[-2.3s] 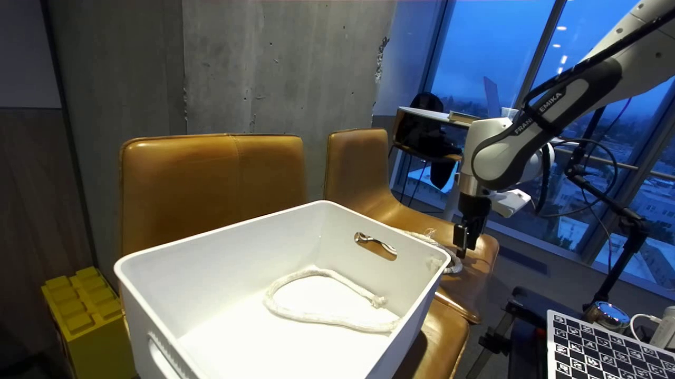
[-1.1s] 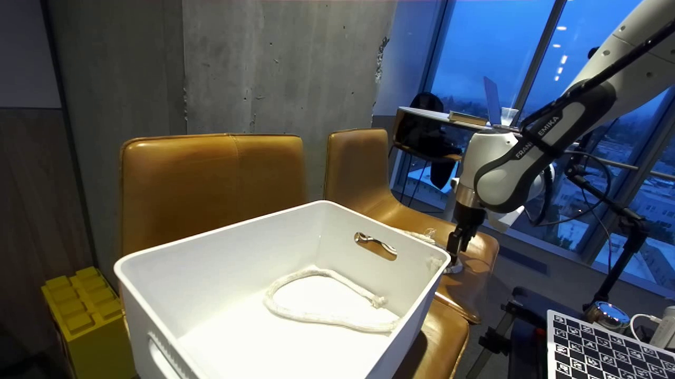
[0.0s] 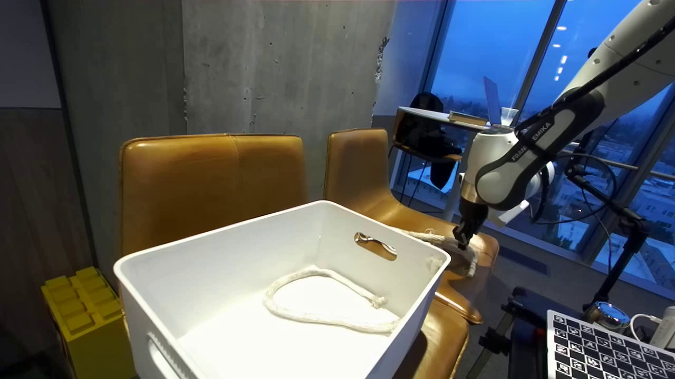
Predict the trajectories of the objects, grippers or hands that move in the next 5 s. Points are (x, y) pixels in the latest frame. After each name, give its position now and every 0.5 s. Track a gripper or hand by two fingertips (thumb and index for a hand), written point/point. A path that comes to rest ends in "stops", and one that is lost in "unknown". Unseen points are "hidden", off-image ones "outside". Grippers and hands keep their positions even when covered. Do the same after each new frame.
thick white rope: (445, 245) (426, 178) (408, 111) (389, 48) (365, 59) (361, 57) (331, 67) (310, 150) (336, 299) stops
long thin white rope: (418, 238) (408, 231) (399, 225) (389, 218) (399, 228) (408, 237) stops
gripper: (464, 246)/(462, 248) (440, 185)/(438, 186) (433, 97)/(430, 97) outside outside outside outside outside (419, 68)/(403, 66) (460, 124)/(445, 130) (473, 173)/(464, 180)

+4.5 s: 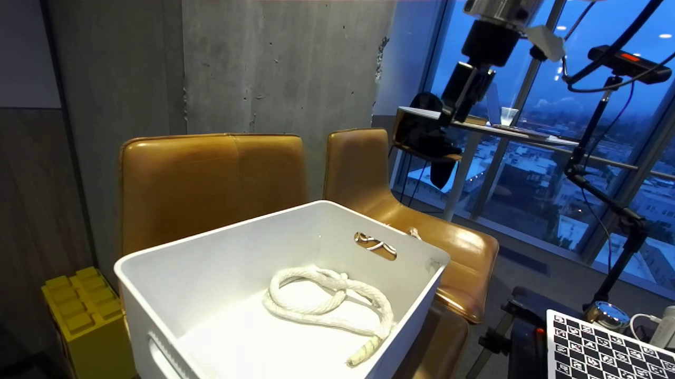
long thin white rope: (408, 237) (408, 237) (408, 237) (408, 237) (408, 237) (408, 237) (408, 237) (408, 237) (408, 236) (410, 233) (410, 215)
human hand holding controller: outside outside outside (667, 219)/(663, 238) (659, 215)/(651, 236) (660, 219)/(649, 240) (661, 224)/(650, 246) (665, 228)/(656, 251) (670, 226)/(664, 250) (670, 222)/(665, 244) outside
gripper: (458, 120)/(442, 126) (473, 171)/(464, 178) (461, 191)/(454, 200) (438, 203)/(429, 215) (423, 201)/(414, 212) (424, 204)/(414, 215) (420, 210)/(409, 220) (413, 223)/(403, 233) (408, 231)/(404, 235) (409, 229)/(408, 229) (405, 181)/(405, 181)

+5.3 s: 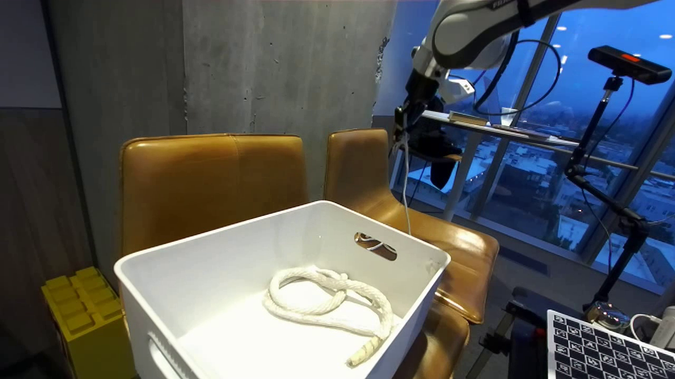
long thin white rope: (406, 198) (403, 157) (368, 119) (379, 121) (364, 114) (341, 125) (319, 177) (325, 210) (331, 243) (332, 268) (331, 291)
gripper: (399, 137)/(398, 137) (396, 56)/(396, 56) outside outside outside outside outside (366, 61)/(366, 62) (368, 103)/(368, 103) (373, 123)/(372, 123) (386, 134)/(383, 136)

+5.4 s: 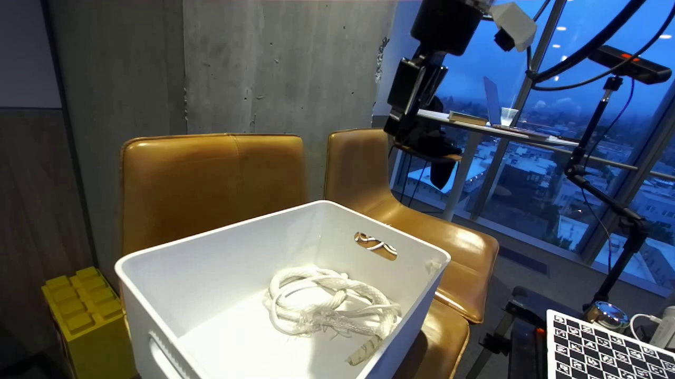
gripper: (402, 127)/(390, 133) (433, 128)/(425, 137) (434, 142)/(441, 152) (403, 167)/(416, 182) (381, 200)/(398, 220) (371, 234)/(391, 256) (368, 248)/(389, 270) (370, 251)/(386, 267) (377, 257)/(381, 261) (386, 262)/(386, 262) (410, 244)/(410, 244)

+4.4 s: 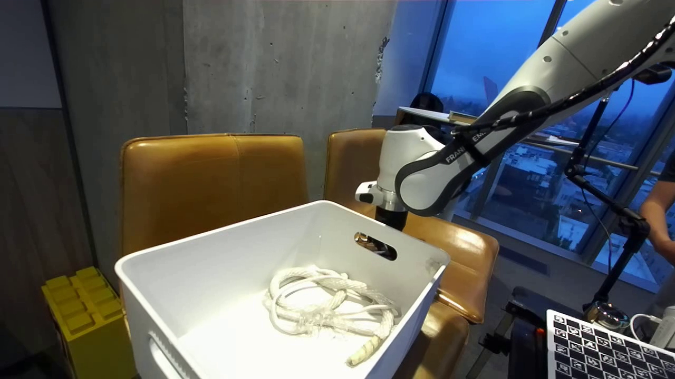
short frayed white rope: hidden (384, 252) (385, 253) (385, 253) (385, 253) (385, 253) (385, 253) (385, 253) (386, 254) (392, 251) (402, 233)
human hand holding controller: outside outside outside outside outside (671, 228)/(672, 249) (670, 242)/(672, 263) outside outside outside outside
gripper: (384, 263)/(384, 263) (405, 251)/(405, 251) (423, 199)/(423, 199) (439, 153)/(443, 156) (443, 175)/(461, 188) (416, 202)/(437, 220) (390, 233)/(408, 251) (386, 251)/(403, 269) (389, 252)/(397, 262) (405, 253)/(407, 255) (410, 223)/(412, 225)

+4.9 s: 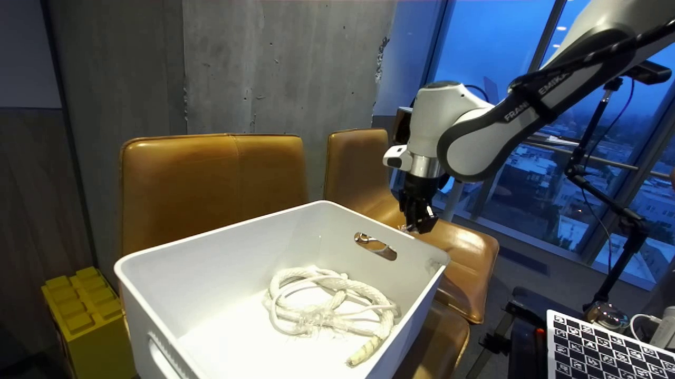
short frayed white rope: (402, 241) (400, 179) (392, 132) (370, 203) (346, 291) (337, 310) stops
human hand holding controller: outside outside outside outside outside outside outside (668, 204)/(665, 224) (663, 218)/(658, 239) (662, 227)/(653, 250) (661, 233)/(650, 257)
gripper: (411, 230)/(412, 232) (403, 165)/(404, 168) (402, 84)/(404, 87) (390, 83)/(391, 85) (381, 86)/(387, 96) (403, 105)/(408, 120) (418, 136)/(418, 148) (404, 166)/(400, 177) (389, 197)/(383, 208) (384, 219)/(376, 232) (387, 228)/(380, 241)

